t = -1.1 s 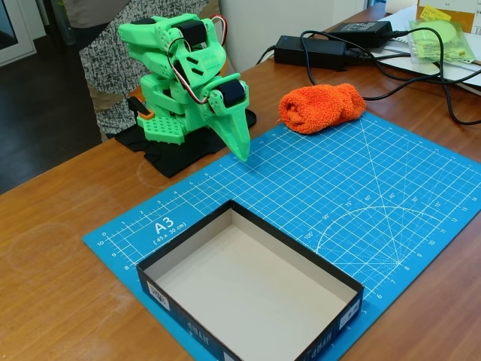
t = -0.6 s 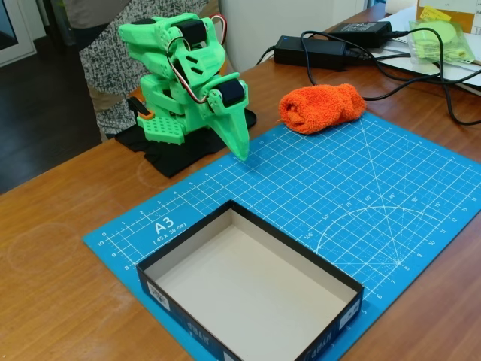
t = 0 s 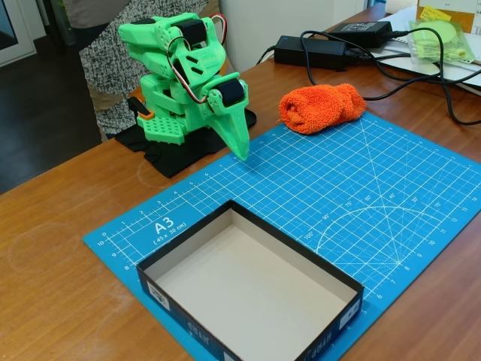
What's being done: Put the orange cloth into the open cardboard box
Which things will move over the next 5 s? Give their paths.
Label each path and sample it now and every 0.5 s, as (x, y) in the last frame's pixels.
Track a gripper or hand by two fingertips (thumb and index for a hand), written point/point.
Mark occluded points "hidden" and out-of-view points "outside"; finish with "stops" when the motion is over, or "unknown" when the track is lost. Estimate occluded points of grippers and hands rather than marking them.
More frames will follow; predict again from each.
orange cloth: (322, 108) (322, 108) (322, 108) (322, 108) (321, 108) (317, 108) (319, 103) (302, 112) (258, 164) (248, 222) (243, 254)
human hand: outside outside outside outside (3, 243)/(21, 236) (5, 266)/(33, 257) outside outside outside outside outside
gripper: (247, 158)/(247, 158) (250, 156)/(250, 156) (253, 140)/(253, 139) (292, 107)/(322, 95) (298, 107)/(335, 99) (298, 122)/(334, 119) (303, 122)/(306, 121) (289, 119)/(292, 119) (229, 181)/(231, 181) (220, 232)/(221, 233) (226, 235)/(240, 252)

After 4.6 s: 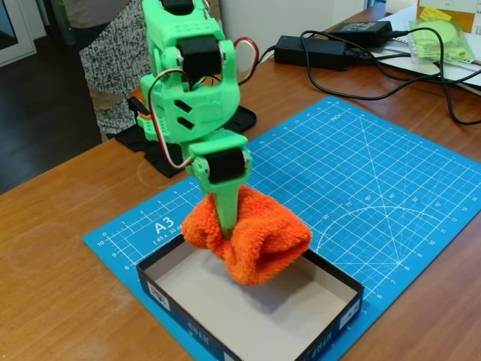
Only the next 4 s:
orange cloth: (247, 234) (242, 259) (238, 283) (236, 293) stops
gripper: (225, 236)/(226, 237) (224, 231)/(237, 247) (223, 156)/(227, 157) (243, 145)/(244, 144) (247, 156)/(247, 156) stops

